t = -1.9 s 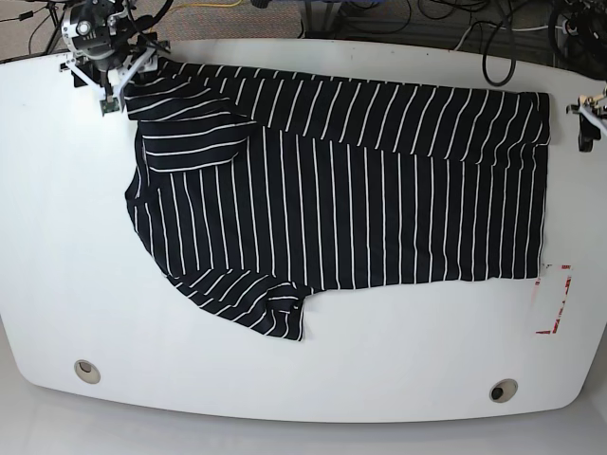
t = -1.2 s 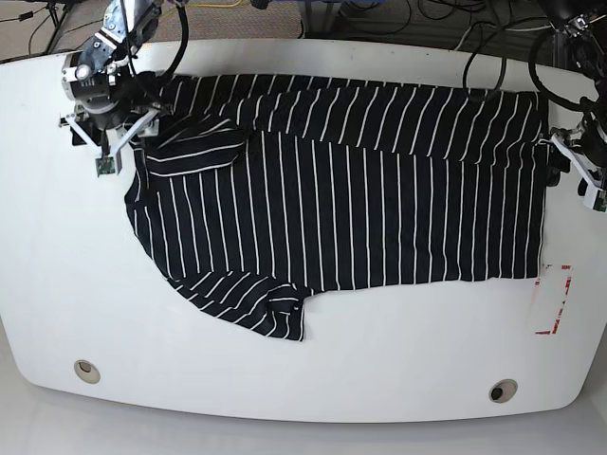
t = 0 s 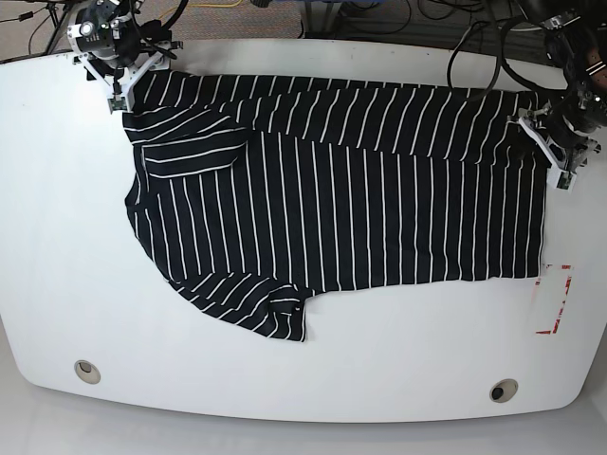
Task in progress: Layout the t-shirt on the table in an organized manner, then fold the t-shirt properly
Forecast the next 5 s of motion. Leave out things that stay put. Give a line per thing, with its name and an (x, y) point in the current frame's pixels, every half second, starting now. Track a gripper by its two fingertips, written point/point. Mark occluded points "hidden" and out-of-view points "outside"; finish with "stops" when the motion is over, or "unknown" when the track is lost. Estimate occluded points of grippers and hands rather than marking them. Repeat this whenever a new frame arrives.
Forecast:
navy striped t-shirt: (330, 191) (330, 191) (330, 191) (332, 193) (331, 191) (327, 184) (324, 182) (322, 182) (320, 180) (316, 177) (312, 175)
robot's left gripper: (543, 166)/(516, 159) (543, 156)/(517, 149) (536, 133)/(510, 125) (546, 146)/(522, 140) (547, 148)/(522, 142) (547, 148)/(522, 142) (550, 150)/(525, 143) (550, 150)/(525, 143) (578, 169)/(552, 161) (586, 197)/(558, 188) (562, 186)/(534, 177)
robot's right gripper: (156, 70)/(121, 73) (149, 96)/(114, 99) (151, 106)/(117, 108) (141, 100)/(128, 101) (143, 74)/(136, 75) (145, 53)/(128, 57) (108, 71)/(105, 72) (109, 65)/(69, 84) (107, 66)/(68, 81) (154, 79)/(116, 91) (168, 127)/(130, 136)

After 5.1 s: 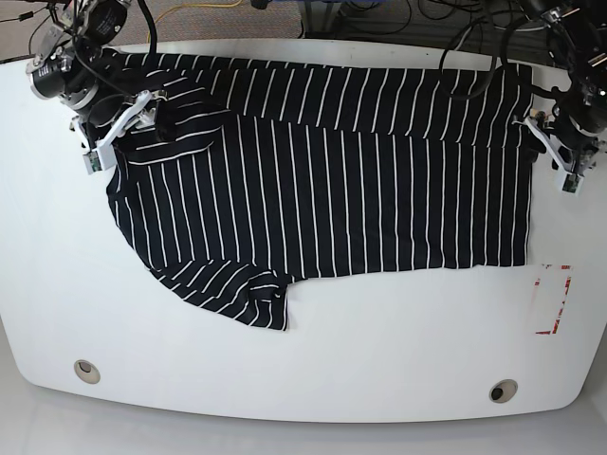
navy striped t-shirt: (311, 174) (310, 184) (309, 193) (307, 200) (304, 206) stops
robot's left gripper: (550, 171)/(528, 164) (521, 148)/(514, 146) (509, 165)/(502, 163) (506, 180)/(500, 178) (505, 185)/(494, 181) (518, 202)/(493, 192) (540, 238)/(515, 231) (544, 254)/(518, 248) (540, 234)/(515, 228) (539, 227)/(514, 220) (569, 242)/(545, 242)
robot's right gripper: (169, 140)/(135, 148) (160, 141)/(151, 143) (166, 147)/(158, 148) (152, 173)/(144, 174) (152, 170)/(143, 172) (163, 167)/(128, 178) (164, 215)/(130, 221) (163, 282)/(132, 282) (145, 300)/(117, 295) (176, 288)/(150, 282) (177, 284)/(169, 282)

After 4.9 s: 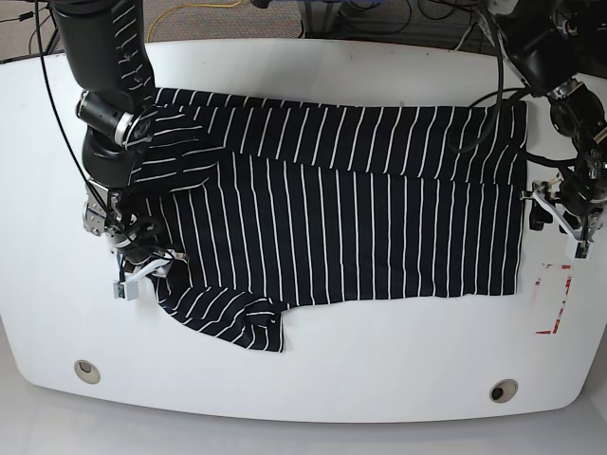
robot's left gripper: (562, 236)/(538, 234) (556, 286)/(536, 294) (528, 278)/(507, 289) (503, 283)/(497, 285) (487, 288)/(485, 289) (504, 307)/(503, 307) (505, 307)/(503, 307) (501, 286)/(500, 286) (501, 281)/(500, 281) (499, 271)/(498, 271) (500, 270)/(499, 270)
robot's right gripper: (181, 286)/(166, 283) (176, 282)/(172, 282) (176, 282)/(173, 282) (171, 277)/(168, 276) (167, 275)/(163, 274) (154, 292)/(150, 292) (151, 292)/(147, 292) (155, 250)/(151, 250) (166, 263)/(127, 265) (171, 310)/(133, 308) (177, 297)/(143, 291)

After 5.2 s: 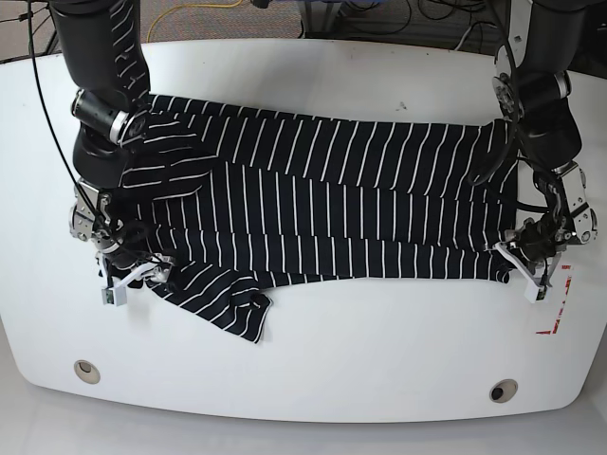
navy striped t-shirt: (305, 204) (305, 204) (306, 204) (312, 210) (317, 216) (323, 219) (326, 197) (322, 185) (318, 180) stops
robot's left gripper: (500, 271)/(499, 271) (500, 270)/(499, 270) (499, 270)/(498, 270) (506, 290)/(505, 290) (513, 303)/(512, 303) (526, 308)/(525, 307) (534, 269)/(532, 268) (539, 227)/(537, 226) (546, 204)/(528, 199) (580, 237)/(555, 229) (561, 257)/(534, 248)
robot's right gripper: (176, 293)/(142, 287) (183, 281)/(158, 280) (173, 283)/(171, 283) (156, 301)/(154, 302) (155, 327)/(153, 328) (155, 315)/(153, 316) (155, 260)/(153, 261) (153, 225)/(150, 226) (162, 201)/(138, 211) (151, 225)/(122, 233) (141, 206)/(113, 215)

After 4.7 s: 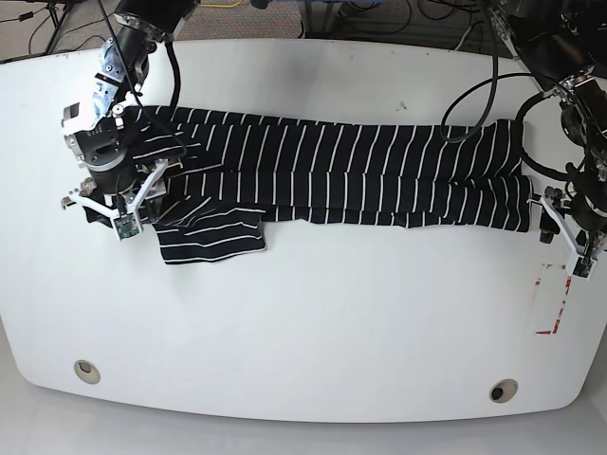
navy striped t-shirt: (318, 177) (315, 177) (313, 177) (312, 179) (305, 185) (299, 192) (294, 197) stops
robot's left gripper: (572, 253)/(546, 244) (554, 246)/(528, 237) (548, 229)/(523, 220) (533, 225)/(508, 216) (501, 198)/(488, 194) (493, 208)/(483, 205) (489, 214)/(479, 211) (499, 219)/(484, 214) (511, 242)/(488, 233) (526, 249)/(503, 239) (527, 247)/(504, 238)
robot's right gripper: (149, 221)/(121, 229) (134, 191)/(107, 201) (135, 170)/(108, 181) (138, 213)/(110, 219) (154, 189)/(147, 190) (146, 189)/(140, 190) (137, 206)/(127, 208) (148, 268)/(106, 276) (167, 275)/(131, 276) (190, 265)/(155, 265) (199, 265)/(186, 267)

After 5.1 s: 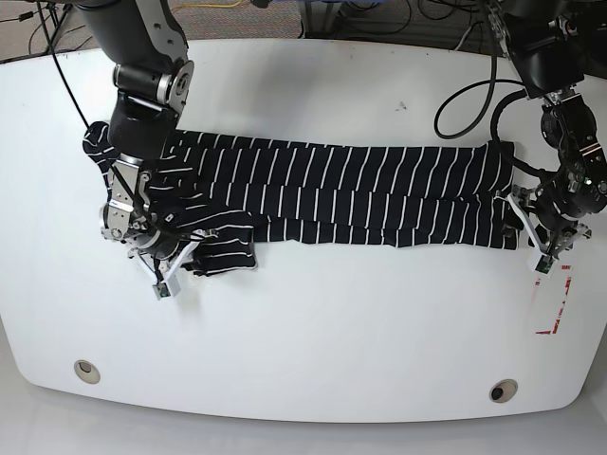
navy striped t-shirt: (292, 195) (292, 195) (297, 192) (298, 191) (296, 190) (296, 190) (296, 190) (296, 190) (296, 190) (296, 190) (305, 197)
robot's left gripper: (527, 247)/(504, 238) (527, 246)/(504, 237) (527, 246)/(504, 237) (526, 245)/(502, 236) (524, 238)/(500, 229) (523, 238)/(500, 229) (523, 238)/(500, 229) (523, 238)/(500, 229) (524, 239)/(501, 230) (512, 219)/(488, 208) (495, 194)/(473, 186)
robot's right gripper: (200, 265)/(195, 266) (194, 269)/(192, 269) (192, 243)/(189, 244) (234, 194)/(232, 196) (237, 163)/(209, 188) (193, 187)/(168, 197) (236, 196)/(213, 204) (305, 196)/(282, 209) (256, 233)/(231, 246) (185, 205)/(167, 214) (185, 194)/(178, 196)

